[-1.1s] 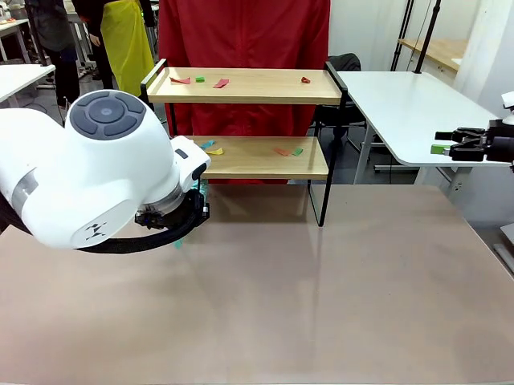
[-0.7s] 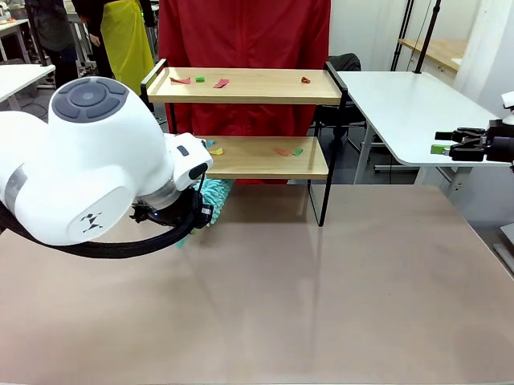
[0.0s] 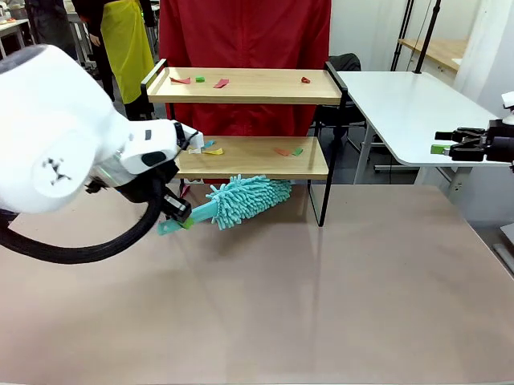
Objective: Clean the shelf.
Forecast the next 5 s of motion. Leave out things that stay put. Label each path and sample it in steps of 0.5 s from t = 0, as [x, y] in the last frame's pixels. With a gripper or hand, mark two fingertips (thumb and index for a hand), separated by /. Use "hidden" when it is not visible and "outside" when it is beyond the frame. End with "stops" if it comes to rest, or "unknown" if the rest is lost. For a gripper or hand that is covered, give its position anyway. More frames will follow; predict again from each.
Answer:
turquoise microfiber duster: [234, 202] [223, 206] [223, 207] [205, 202] [145, 200] [101, 222] [96, 228] stops
robot's left gripper: [189, 224]/[185, 221] [158, 224]/[156, 221] [162, 226]/[159, 223] [125, 210]/[124, 207] [43, 180]/[45, 176] outside outside stops

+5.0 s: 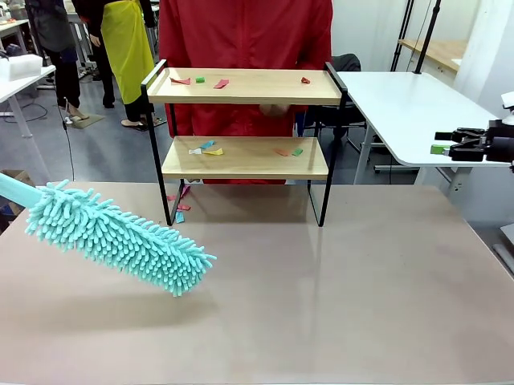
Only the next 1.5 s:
human hand: [262, 105]/[264, 111] [227, 52]/[226, 60] [221, 57]/[220, 65] [216, 61]/[216, 70]

